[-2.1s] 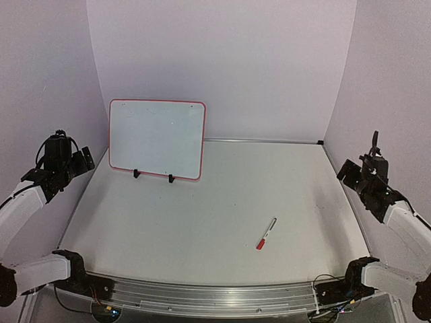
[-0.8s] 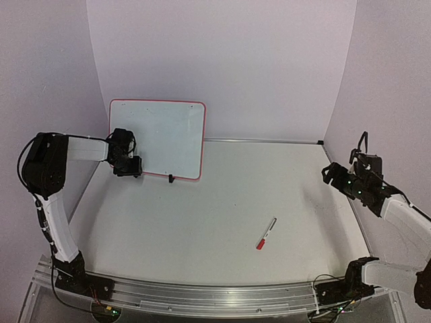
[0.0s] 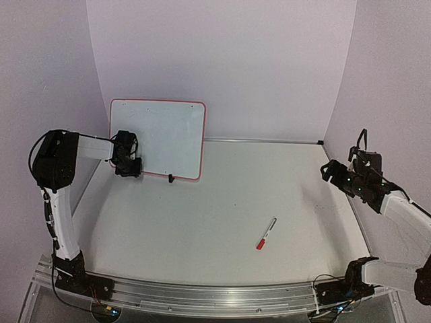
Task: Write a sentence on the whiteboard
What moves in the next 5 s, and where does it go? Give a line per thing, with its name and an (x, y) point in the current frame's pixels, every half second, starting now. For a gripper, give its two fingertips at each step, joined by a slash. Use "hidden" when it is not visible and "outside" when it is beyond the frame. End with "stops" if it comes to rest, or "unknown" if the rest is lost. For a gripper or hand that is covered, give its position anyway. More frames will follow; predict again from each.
red-framed whiteboard: (157, 139) (158, 138) (159, 137) (170, 144) (182, 151) (191, 156) stops
white marker pen: (269, 230) (269, 230) (269, 230) (269, 230) (269, 230) (269, 230) (269, 230) (269, 230) (269, 230) (267, 228) (259, 211)
red marker cap: (261, 244) (261, 244) (261, 244) (261, 244) (261, 244) (261, 244) (261, 244) (261, 244) (261, 244) (260, 243) (253, 227)
left gripper: (139, 172)/(135, 172) (140, 172)/(136, 172) (141, 172)/(138, 172) (156, 183)/(153, 182) (171, 194)/(168, 193) (183, 202)/(178, 201) (190, 207)/(182, 204) (193, 207)/(190, 203) (194, 201)/(192, 198) (196, 203)/(194, 200) (211, 200)/(209, 196)
right gripper: (321, 170)/(323, 167) (321, 169)/(323, 167) (322, 169)/(324, 166) (322, 170)/(324, 167) (317, 175)/(319, 172) (299, 185)/(302, 182) (282, 197)/(286, 195) (271, 212)/(279, 212) (271, 220)/(278, 221) (269, 219)/(273, 221) (260, 200)/(264, 201)

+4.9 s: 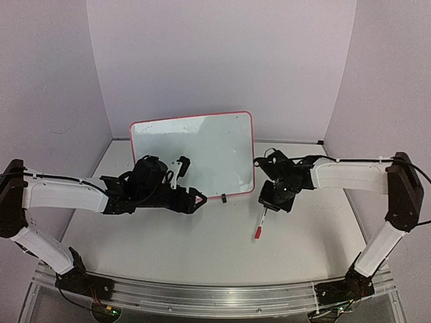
white marker pen: (263, 217) (236, 181) (233, 176) (231, 176) (229, 176) (232, 195) (234, 194) (236, 190) (235, 187) (251, 180) (267, 173)
red marker cap: (258, 233) (229, 197) (224, 192) (221, 192) (214, 194) (212, 210) (213, 209) (213, 206) (212, 203) (206, 211) (199, 219)
left gripper: (207, 201)/(205, 196) (233, 196)/(231, 192) (230, 198)/(228, 194) (227, 198)/(224, 194) (219, 201)/(217, 196) (215, 218)/(214, 213) (216, 217)/(215, 212) (217, 214)/(216, 209) (216, 212)/(214, 207) (209, 218)/(207, 214) (201, 225)/(200, 221)
right gripper: (264, 207)/(268, 208) (239, 166)/(243, 167) (236, 161)/(240, 163) (239, 159)/(242, 159) (247, 153)/(249, 149) (244, 184)/(234, 177) (235, 195)/(229, 189) (232, 195)/(230, 191) (235, 191)/(233, 186) (250, 183)/(249, 179) (265, 175)/(265, 171)

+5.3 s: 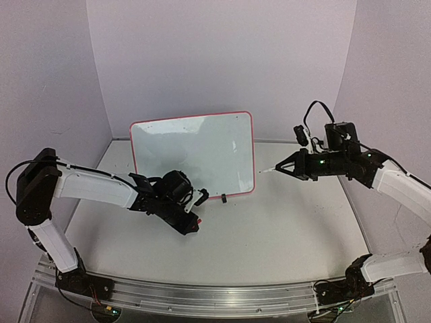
red-framed whiteboard: (193, 158) (193, 158) (193, 158) (193, 158) (193, 158) (193, 158) (196, 158) (202, 157) (208, 157) (213, 157) (212, 158)
white marker pen: (278, 168) (277, 168) (276, 169) (271, 172) (262, 175) (262, 173) (263, 172) (264, 171) (265, 170) (264, 171) (249, 170)
left gripper: (197, 230)/(195, 226) (183, 206)/(181, 203) (170, 183)/(168, 179) (153, 161)/(151, 158) (148, 159)/(146, 156) (153, 162)/(151, 158) (158, 164)/(156, 160) (166, 165)/(163, 162) (173, 166)/(170, 162) (179, 165)/(177, 161) (172, 165)/(169, 161)
right gripper: (275, 170)/(276, 166) (274, 170)/(275, 167) (273, 171)/(274, 168) (268, 174)/(268, 171) (257, 177)/(258, 174) (257, 175)/(258, 172) (258, 174)/(259, 171) (259, 173)/(260, 170) (260, 173)/(260, 169) (259, 174)/(260, 170) (243, 172)/(244, 169)

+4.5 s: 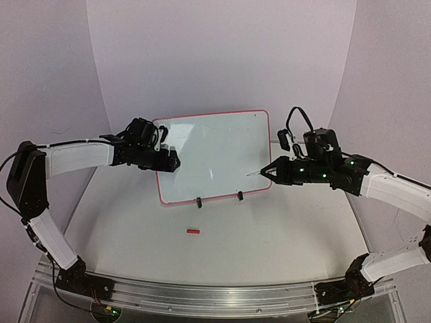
white marker pen: (265, 171) (250, 170) (231, 166) (199, 150) (183, 142) (175, 136) (172, 132) (170, 130) (169, 139) (171, 146) (171, 139)
left gripper: (180, 165)/(178, 161) (172, 165)/(170, 161) (162, 164)/(160, 160) (152, 155)/(150, 151) (156, 156)/(154, 153) stops
right gripper: (260, 174)/(261, 170) (244, 172)/(245, 169) (226, 168)/(226, 164) (195, 152)/(195, 149) (178, 144)/(178, 141) (170, 138)/(171, 135) (167, 134)/(167, 131) (164, 132)/(164, 128) (163, 142)/(164, 139) (165, 149)/(166, 146) (166, 140)/(166, 138)

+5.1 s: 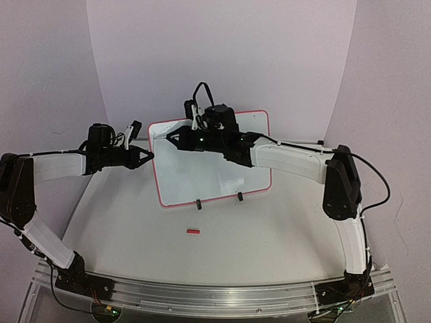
white marker pen: (171, 137) (170, 136) (170, 140) (170, 142) (173, 144) (174, 133) (178, 124) (177, 130) (176, 136) (176, 141) (176, 146)
right gripper: (166, 138)/(166, 135) (164, 137)/(165, 135) (164, 142)/(164, 139) (164, 144)/(164, 141) (167, 146)/(168, 143) (168, 133)/(169, 131) (173, 126)/(174, 122) (172, 132)/(172, 129) (171, 138)/(171, 135) (171, 143)/(171, 140) (171, 149)/(171, 146)

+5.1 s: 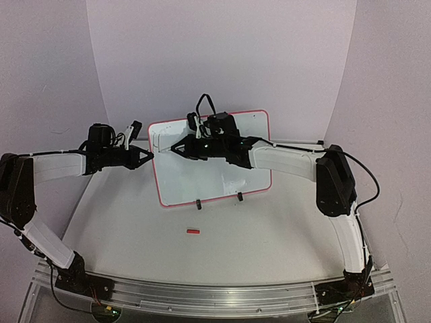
white marker pen: (176, 147) (180, 143) (184, 138) (185, 135) (184, 134) (181, 138) (181, 140) (183, 142) (183, 139) (183, 139) (183, 142)
right gripper: (171, 150)/(171, 147) (175, 145)/(175, 142) (178, 140)/(179, 137) (180, 136)/(181, 134) (179, 135)/(179, 133) (176, 140)/(176, 137) (175, 142)/(175, 139) (177, 144)/(177, 141) (177, 141)/(178, 138) (177, 141)/(178, 137) (178, 144)/(178, 141)

